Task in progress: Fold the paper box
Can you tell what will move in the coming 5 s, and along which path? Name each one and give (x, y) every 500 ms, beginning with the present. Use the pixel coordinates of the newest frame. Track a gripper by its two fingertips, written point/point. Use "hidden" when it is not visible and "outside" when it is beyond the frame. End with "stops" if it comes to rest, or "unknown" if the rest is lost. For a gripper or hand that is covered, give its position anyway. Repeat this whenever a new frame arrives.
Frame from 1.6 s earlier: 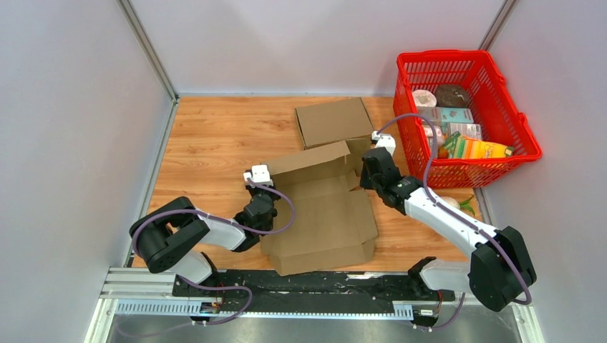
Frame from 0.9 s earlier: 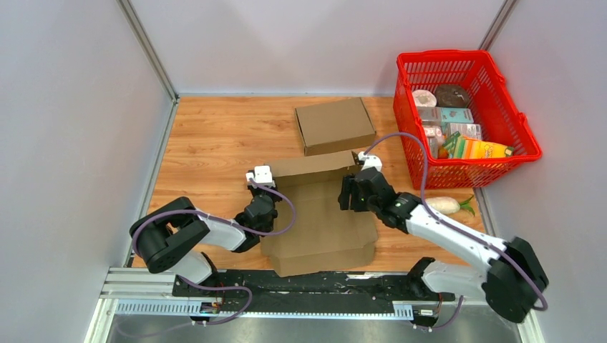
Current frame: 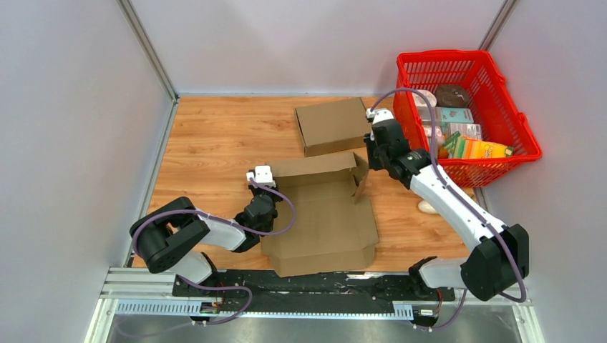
robot's right gripper: (371, 158)/(376, 157) (365, 183)/(379, 181) (364, 182)/(380, 179) (348, 178)/(358, 172) (340, 176)/(351, 169) (345, 168)/(348, 167) (343, 172)/(357, 166) (340, 167)/(346, 164) (344, 167)/(361, 162) (347, 166)/(348, 166) (349, 170)/(356, 169)

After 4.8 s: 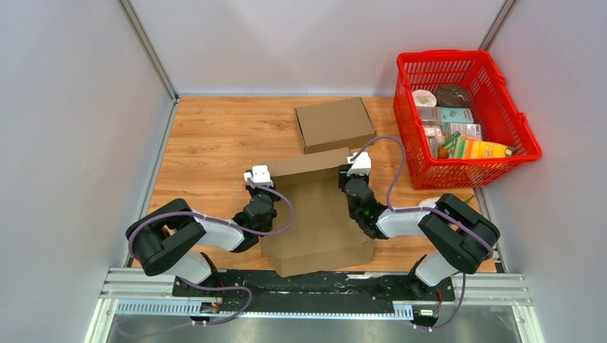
brown paper box with flaps: (316, 211) (316, 212) (313, 213) (313, 213) (311, 209) (306, 202) (293, 190) (259, 204) (259, 207) (273, 199) (281, 185)
robot's left gripper: (268, 174)/(268, 174) (268, 168)/(268, 168) (254, 180)/(273, 176) (270, 210)/(281, 214) (321, 245)/(328, 268) (333, 250)/(333, 273) (312, 236)/(312, 236) (268, 169)/(268, 169) (243, 154)/(243, 154) (241, 151)/(241, 148) (221, 172)/(240, 167)
robot's right gripper: (345, 167)/(356, 167) (350, 170)/(350, 170) (340, 179)/(363, 179) (348, 238)/(375, 240) (361, 259)/(361, 259) (355, 251)/(355, 251) (355, 198)/(381, 201) (350, 170)/(377, 167) (323, 229)/(342, 210) (317, 182)/(325, 177) (330, 167)/(331, 167)

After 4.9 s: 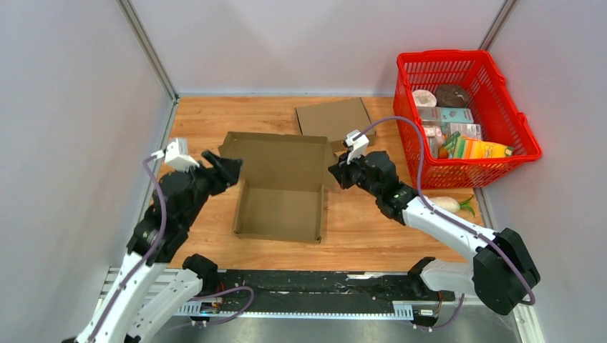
brown paper box with flaps: (281, 186) (285, 177) (291, 172) (301, 173) (302, 181) (303, 190) (299, 194) (294, 197) (289, 199) (281, 202) (290, 205)
robot's left gripper: (225, 166)/(241, 158) (219, 165)/(241, 162) (240, 146)/(247, 146) (263, 147)/(263, 147) (265, 153)/(265, 153) (263, 164)/(263, 164) (259, 172)/(259, 172) (259, 174)/(259, 174) (256, 180)/(256, 180) (253, 184)/(253, 184) (254, 203)/(261, 201)
robot's right gripper: (329, 168)/(329, 168) (336, 157)/(336, 157) (339, 155)/(339, 155) (346, 157)/(346, 157) (348, 162)/(348, 162) (348, 173)/(348, 173) (345, 182)/(345, 182) (343, 183)/(343, 183) (336, 226)/(360, 225) (308, 210)/(333, 184) (288, 217)/(300, 191)

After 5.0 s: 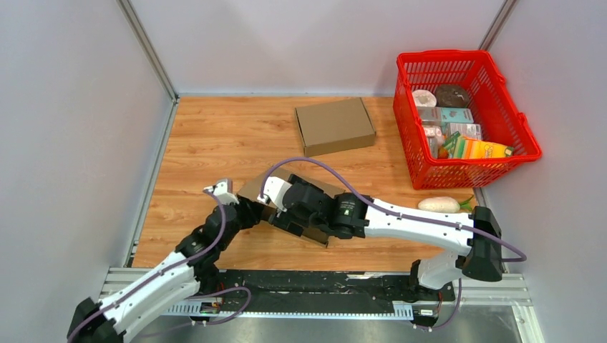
brown paper box with flaps: (291, 206) (292, 214) (297, 218) (301, 218) (304, 217) (306, 216) (301, 210) (297, 205) (298, 203) (298, 201) (299, 196)
robot's left gripper: (254, 206)/(262, 204) (224, 228)/(231, 228) (281, 217)/(287, 217) (262, 201)/(277, 202) (251, 206)/(263, 200) (272, 209)/(279, 203) (270, 205)/(275, 196) (265, 215)/(269, 200) (265, 213)/(267, 198) (264, 212)/(266, 196) (246, 210)/(252, 194)
robot's right gripper: (288, 218)/(300, 192) (284, 252)/(296, 228) (317, 247)/(329, 241) (340, 228)/(348, 229) (349, 219)/(352, 221) (351, 219)/(354, 222) (332, 186)/(359, 179) (290, 241)/(298, 211) (284, 229)/(292, 201) (286, 219)/(294, 200) (300, 214)/(308, 200)

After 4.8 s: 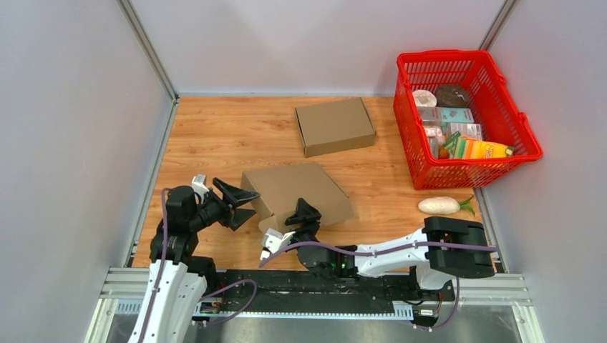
brown paper box with flaps: (296, 198) (305, 192) (335, 209) (335, 216) (334, 214) (334, 212) (334, 212) (335, 212) (336, 208) stops
robot's left gripper: (254, 210)/(257, 193) (215, 186)/(228, 182) (241, 191)/(250, 192) (255, 197)/(267, 202) (269, 182)/(282, 188) (284, 179)/(290, 182) (288, 181)/(289, 181) (285, 181)/(290, 185) (289, 185)/(289, 185) stops
robot's right gripper: (293, 215)/(300, 200) (296, 206)/(307, 186) (316, 219)/(324, 199) (311, 216)/(323, 190) (323, 212)/(340, 187) (324, 211)/(342, 187) (324, 210)/(341, 186) stops

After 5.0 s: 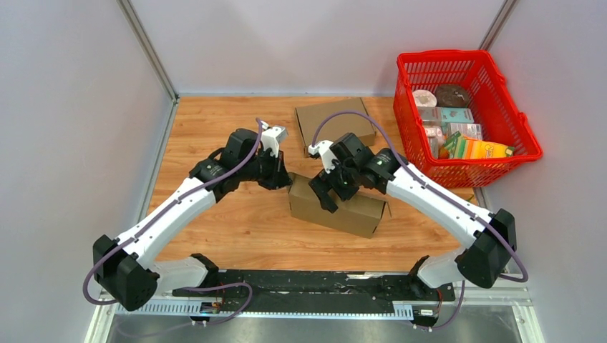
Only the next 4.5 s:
robot's left gripper: (292, 183)/(292, 183) (294, 181)/(294, 181) (295, 181)/(295, 181) (296, 180)/(296, 180) (296, 180)/(296, 180) (298, 179)/(298, 179) (297, 180)/(297, 180) (295, 187)/(295, 187) (291, 188)/(291, 188) (279, 194)/(290, 197)
robot's right gripper: (324, 206)/(343, 186) (365, 198)/(394, 191) (386, 210)/(393, 209) (387, 206)/(387, 206) (385, 205)/(386, 205) (385, 203)/(386, 203) (384, 202)/(384, 203) (371, 201)/(392, 201) (372, 189)/(391, 199) (378, 199)/(385, 204)

